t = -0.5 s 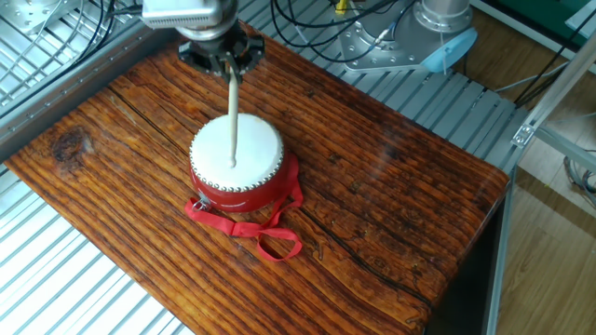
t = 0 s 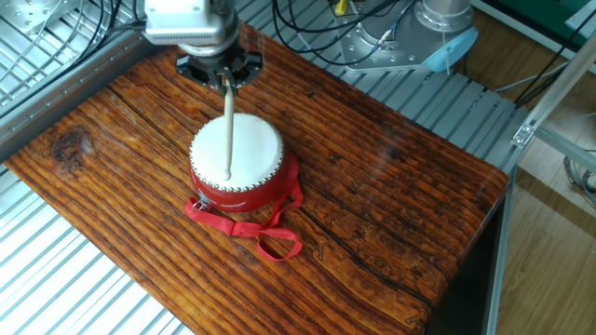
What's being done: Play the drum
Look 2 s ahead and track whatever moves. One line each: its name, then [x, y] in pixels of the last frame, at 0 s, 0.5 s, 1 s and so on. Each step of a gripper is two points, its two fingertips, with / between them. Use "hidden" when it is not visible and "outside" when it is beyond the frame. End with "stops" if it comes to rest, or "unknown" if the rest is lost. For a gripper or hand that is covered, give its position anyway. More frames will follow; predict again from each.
wooden drumstick: [229, 126] [231, 128] [241, 124] stops
gripper: [230, 89]/[229, 89] [241, 88]/[217, 90] [243, 88]/[215, 90] [235, 83]/[209, 85] [210, 84]/[210, 84]

